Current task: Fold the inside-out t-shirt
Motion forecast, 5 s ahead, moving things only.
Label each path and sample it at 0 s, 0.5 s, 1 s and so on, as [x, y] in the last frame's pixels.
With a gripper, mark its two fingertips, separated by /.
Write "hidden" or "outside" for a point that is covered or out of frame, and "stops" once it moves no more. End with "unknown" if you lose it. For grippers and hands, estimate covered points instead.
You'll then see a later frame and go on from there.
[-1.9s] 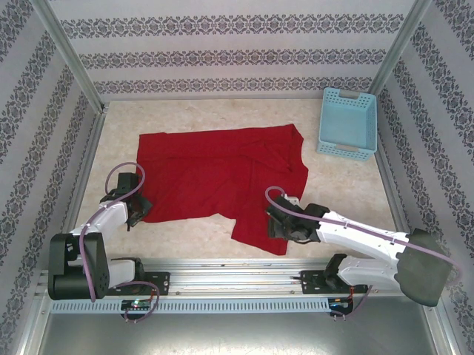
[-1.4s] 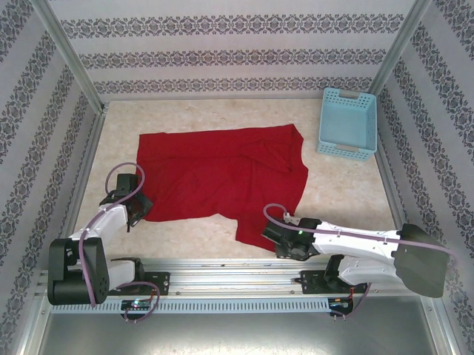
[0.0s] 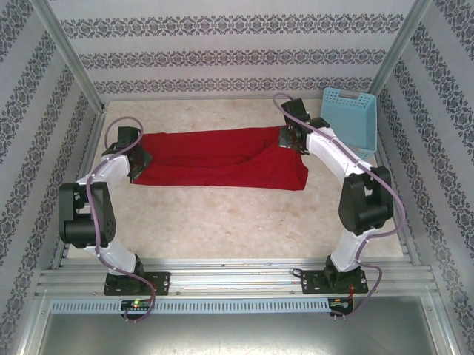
red t-shirt: [224, 158] [223, 156] [223, 155] [223, 155] [221, 155] [218, 156] [218, 156] [218, 156] [217, 160] [214, 169] [213, 177]
robot's left gripper: [141, 165]/[141, 165] [139, 161]/[139, 161] [136, 159]/[141, 154] [144, 156]/[151, 150] [153, 170]/[161, 163] [148, 172]/[158, 163] [147, 173]/[159, 163] [147, 177]/[158, 166] [145, 182]/[157, 171] [141, 191]/[153, 179] [137, 195]/[149, 183]
robot's right gripper: [291, 141]/[291, 141] [288, 132]/[288, 132] [286, 127]/[293, 128] [280, 145]/[293, 147] [279, 164]/[292, 167] [285, 157]/[301, 161] [273, 145]/[295, 151] [276, 151]/[294, 155] [277, 158]/[296, 163] [273, 173]/[291, 179] [270, 179]/[291, 187]

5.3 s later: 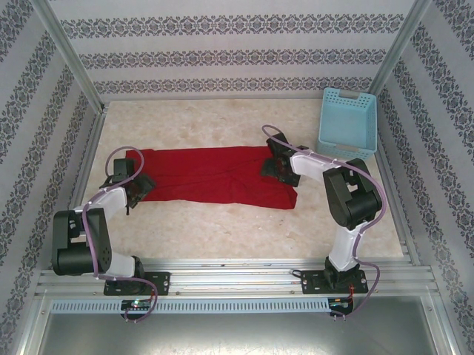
red t-shirt: [213, 177] [210, 175] [238, 181] [242, 182] [245, 182] [256, 186] [256, 186] [245, 186] [229, 184] [225, 182] [223, 180]
robot's left gripper: [137, 196]/[149, 184] [137, 200]/[149, 188] [152, 205]/[166, 195] [148, 193]/[165, 183] [152, 193]/[169, 185] [172, 183]/[186, 177] [185, 178]/[199, 174] [158, 178]/[170, 170] [151, 184]/[163, 175] [145, 188]/[157, 178] [144, 188]/[155, 179]
robot's right gripper: [268, 173]/[289, 181] [272, 176]/[276, 177] [305, 176]/[305, 176] [287, 151]/[287, 151] [287, 159]/[287, 159] [325, 187]/[326, 187] [323, 187]/[324, 188] [317, 188]/[328, 191] [293, 180]/[313, 187] [295, 161]/[297, 162] [293, 147]/[301, 148]

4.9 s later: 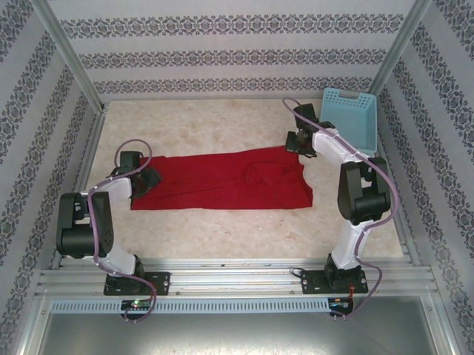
red t-shirt: [223, 180] [223, 180] [220, 181] [216, 181] [234, 186] [230, 184] [218, 187] [215, 188] stops
robot's left gripper: [144, 188]/[155, 179] [144, 188]/[156, 179] [144, 188]/[155, 179] [144, 191]/[155, 181] [158, 200]/[170, 192] [157, 199]/[169, 191] [167, 202]/[177, 196] [167, 202]/[175, 197] [168, 201]/[175, 196] [160, 199]/[170, 192] [195, 183]/[212, 182]
robot's right gripper: [296, 148]/[296, 148] [284, 167]/[308, 172] [271, 172]/[292, 175] [271, 172]/[273, 172] [294, 165]/[295, 165] [260, 151]/[261, 151] [227, 164]/[228, 163] [215, 168]/[215, 168] [203, 171]/[204, 170] [185, 169]/[200, 165] [241, 158]/[252, 160]

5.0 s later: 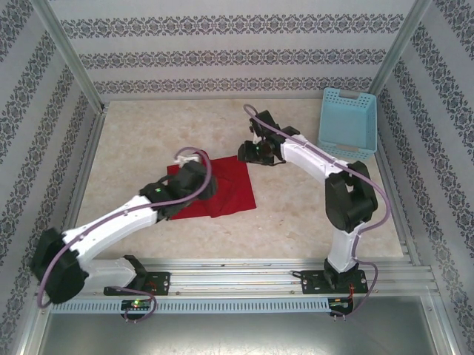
red t-shirt: [212, 187] [212, 187] [214, 186] [218, 188] [221, 189] [224, 197] [224, 197] [224, 197] [222, 201] [219, 208] [220, 207]
robot's left gripper: [194, 183]/[211, 182] [207, 188]/[223, 189] [171, 203]/[182, 200] [165, 198]/[177, 193] [168, 200]/[175, 195] [160, 188]/[171, 181] [171, 196]/[183, 188] [183, 194]/[192, 188] [184, 195]/[192, 190] [191, 188]/[194, 186] [198, 185]/[199, 184]
robot's right gripper: [241, 158]/[252, 159] [232, 166]/[239, 168] [249, 178]/[254, 179] [250, 182]/[260, 183] [258, 189]/[268, 190] [253, 195]/[271, 197] [229, 159]/[248, 157] [225, 171]/[242, 170] [227, 181]/[235, 181] [235, 195]/[238, 195] [239, 185]/[255, 186]

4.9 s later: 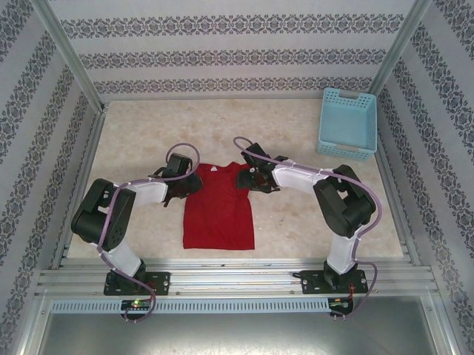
red t-shirt: [219, 207] [221, 207] [222, 199] [218, 130] [222, 154] [226, 178] [229, 197] [228, 197] [227, 196] [203, 177] [186, 162]
robot's left gripper: [198, 185]/[199, 184] [199, 185]/[200, 184] [197, 175]/[198, 175] [189, 126]/[190, 126] [196, 194]/[196, 194] [195, 196]/[195, 196] [183, 199]/[191, 196] [189, 191]/[205, 189] [211, 202]/[233, 205] [175, 175]/[200, 179] [167, 159]/[193, 158]
robot's right gripper: [241, 184]/[256, 186] [244, 185]/[248, 185] [247, 174]/[247, 174] [250, 123]/[250, 123] [257, 187]/[257, 187] [254, 185]/[255, 185] [256, 188]/[266, 188] [266, 179]/[287, 180] [287, 185]/[310, 190] [293, 185]/[316, 192] [294, 185]/[317, 193]

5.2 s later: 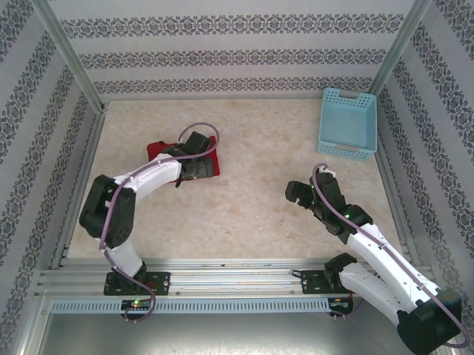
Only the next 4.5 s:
red t-shirt: [184, 160] [173, 150] [150, 131] [148, 130] [145, 129] stops
robot's left gripper: [179, 173]/[205, 170] [166, 169]/[187, 165] [147, 153]/[166, 147] [135, 158]/[159, 151] [119, 179]/[144, 169] [129, 176]/[154, 171] [137, 171]/[163, 170] [133, 166]/[159, 164] stops
robot's right gripper: [292, 187]/[315, 194] [293, 186]/[316, 194] [298, 188]/[322, 195] [307, 187]/[333, 196] [316, 171]/[342, 178] [308, 169]/[334, 170] [304, 161]/[330, 159] [307, 162]/[332, 162] stops

